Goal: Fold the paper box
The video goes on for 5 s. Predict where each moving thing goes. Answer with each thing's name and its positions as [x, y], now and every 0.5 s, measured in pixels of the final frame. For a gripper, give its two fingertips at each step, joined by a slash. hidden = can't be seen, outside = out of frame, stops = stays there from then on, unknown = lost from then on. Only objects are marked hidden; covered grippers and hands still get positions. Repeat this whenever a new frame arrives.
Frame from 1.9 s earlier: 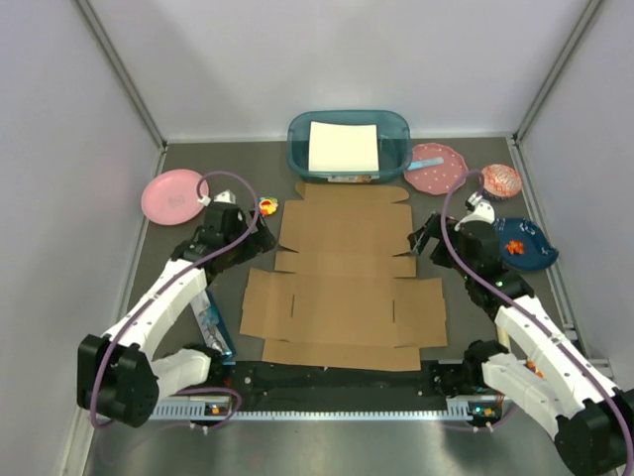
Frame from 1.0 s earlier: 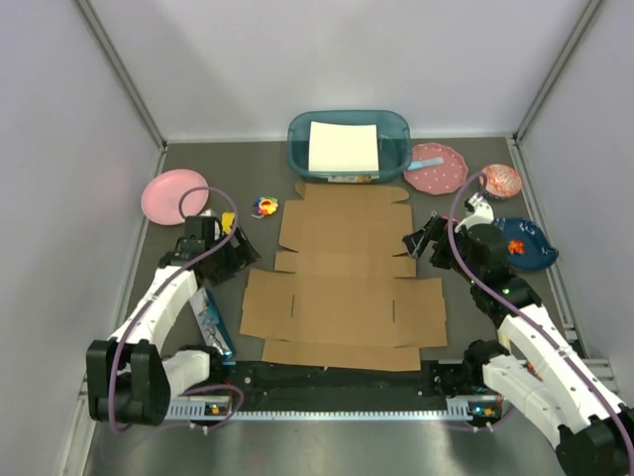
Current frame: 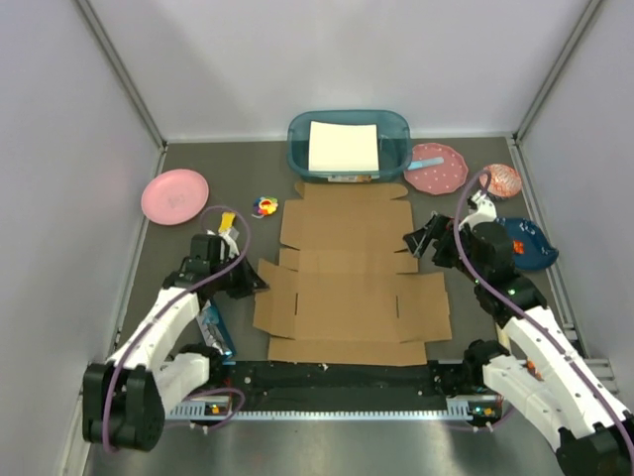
brown cardboard box blank: [350, 278] [360, 243] [399, 208] [402, 190] [383, 194] [376, 210] [376, 211] [375, 212] [374, 216] [378, 216] [381, 216]
robot's left gripper: [268, 286]/[268, 286] [287, 226]/[287, 226] [315, 209]/[315, 209] [338, 161]/[338, 161] [278, 151]/[306, 150] [277, 236]/[301, 221] [277, 269]/[290, 246] [292, 252]/[297, 236] [296, 246]/[296, 246] [315, 192]/[315, 192] [314, 124]/[314, 124]
robot's right gripper: [406, 235]/[434, 241] [444, 187]/[475, 190] [471, 195]/[502, 194] [488, 199]/[520, 196] [476, 212]/[509, 208] [444, 216]/[474, 219] [432, 219]/[460, 223] [427, 222]/[455, 227] [425, 221]/[454, 226] [437, 213]/[466, 215] [443, 219]/[471, 214]

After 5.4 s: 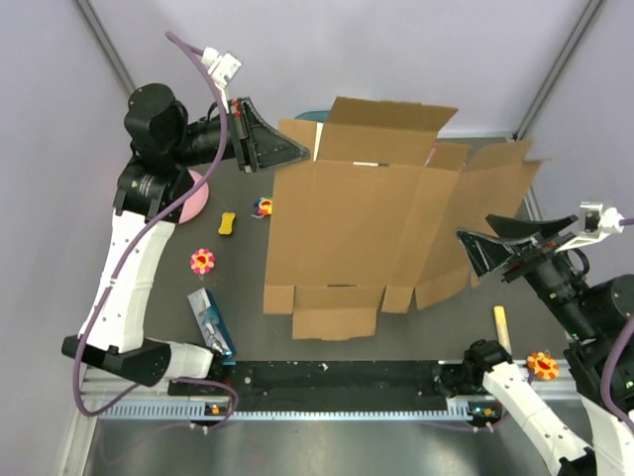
brown cardboard box blank: [384, 216] [381, 249] [378, 272] [378, 272] [375, 267] [358, 240] [340, 212] [356, 217] [369, 216] [385, 219] [403, 239]
robot's left gripper: [308, 150]/[308, 150] [313, 162]/[328, 154] [260, 192]/[283, 175] [256, 297]/[275, 274] [274, 309]/[284, 287] [285, 300]/[285, 300] [273, 221]/[273, 221] [295, 121]/[295, 121] [317, 198]/[317, 198] [320, 141]/[320, 140] [258, 132]/[257, 117]
robot's right gripper: [458, 225]/[488, 213] [460, 229]/[492, 218] [446, 225]/[478, 218] [429, 228]/[458, 225] [420, 232]/[447, 231] [420, 231]/[447, 230] [455, 210]/[485, 203] [489, 212]/[518, 199] [528, 232]/[560, 213] [484, 228]/[517, 218] [451, 212]/[484, 207]

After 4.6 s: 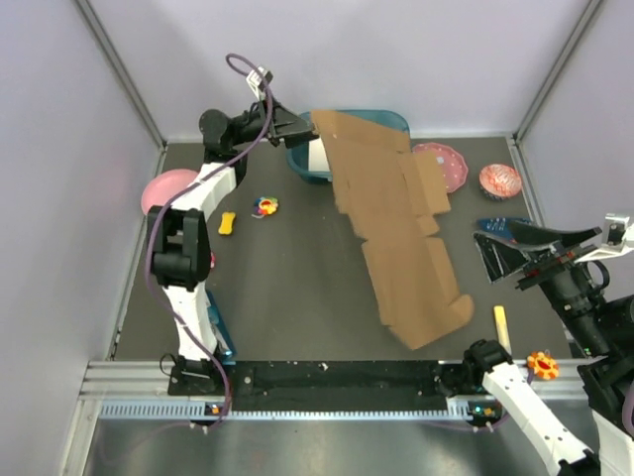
brown cardboard box blank: [392, 225] [406, 244] [412, 252] [412, 252] [413, 251] [397, 206] [382, 169] [394, 224] [375, 254] [356, 264] [357, 270]
robot's left gripper: [317, 133]/[312, 124] [256, 128]/[267, 113] [279, 241]/[301, 229] [305, 248]/[321, 238] [324, 232]/[324, 232] [321, 169]/[321, 169] [308, 185]/[308, 185] [303, 178]/[303, 178] [302, 200]/[302, 200] [292, 208]/[292, 208] [285, 227]/[285, 227]
robot's right gripper: [476, 227]/[509, 219] [441, 209]/[473, 206] [429, 209]/[459, 207] [422, 214]/[452, 213] [424, 214]/[453, 213] [441, 215]/[472, 211] [468, 213]/[499, 205] [458, 216]/[490, 209] [428, 220]/[460, 218] [412, 218]/[441, 216] [386, 216]/[416, 210]

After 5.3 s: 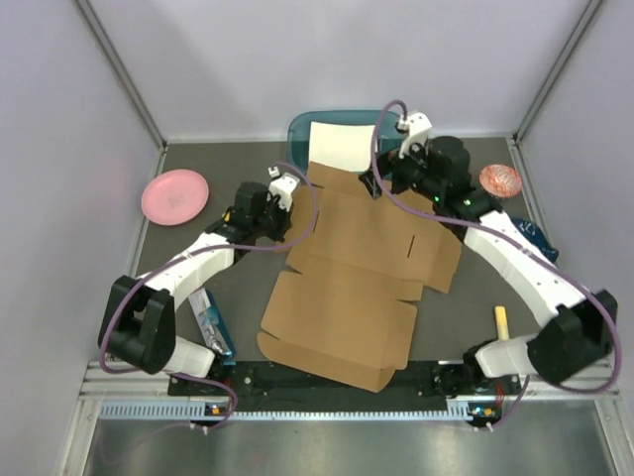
brown cardboard box blank: [359, 274] [352, 281] [350, 283] [350, 286] [342, 291] [336, 295] [337, 297] [343, 306] [347, 312] stops
robot's left gripper: [290, 224]/[290, 224] [289, 225]/[289, 225] [287, 229]/[287, 229] [289, 233]/[289, 233] [282, 230]/[290, 233] [275, 202]/[297, 208] [287, 187]/[304, 190] [305, 173]/[315, 183] [314, 184]/[320, 191] [318, 198]/[323, 207] [325, 210]/[325, 210]
robot's right gripper: [360, 176]/[389, 161] [349, 187]/[371, 172] [340, 189]/[356, 178] [337, 195]/[347, 188] [339, 197]/[339, 197] [344, 203]/[344, 203] [350, 206]/[350, 206] [348, 214]/[348, 214] [348, 218]/[348, 218] [348, 219]/[348, 219] [353, 215]/[353, 215]

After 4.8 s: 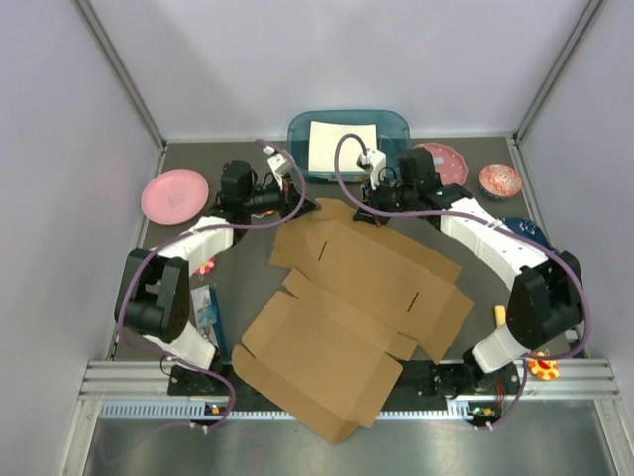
brown cardboard box blank: [350, 314] [346, 317] [342, 325] [340, 325] [339, 323] [339, 323] [344, 324] [348, 324] [350, 318] [354, 290] [356, 302]
robot's left gripper: [321, 206]/[321, 206] [335, 218]/[335, 218] [344, 230]/[345, 231] [318, 222]/[338, 232] [281, 274]/[300, 275] [266, 287]/[287, 285] [284, 288]/[294, 288] [299, 291]/[300, 291] [305, 273]/[334, 287] [267, 245]/[299, 246] [250, 240]/[281, 230]

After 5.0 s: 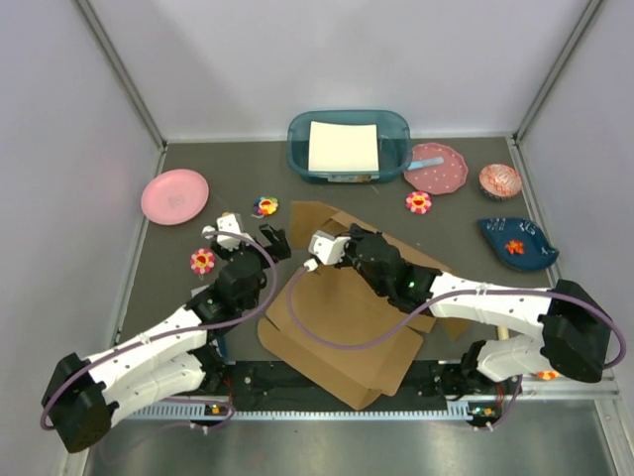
brown cardboard box blank: [357, 302] [360, 305] [362, 308] [361, 309] [365, 310] [374, 312] stops
robot's left gripper: [249, 239]/[280, 228] [261, 224]/[290, 218] [280, 218]/[307, 220] [302, 218]/[307, 219] [308, 229]/[308, 229] [317, 251]/[317, 251] [327, 264]/[327, 265] [321, 274]/[328, 278] [282, 251]/[305, 255] [286, 233]/[312, 239] [312, 224]/[330, 233]
robot's right gripper: [352, 224]/[352, 224] [356, 228]/[356, 228] [357, 230]/[357, 230] [357, 230]/[357, 230] [361, 228]/[361, 228] [363, 224]/[363, 224] [365, 234]/[365, 234] [369, 236]/[369, 236] stops

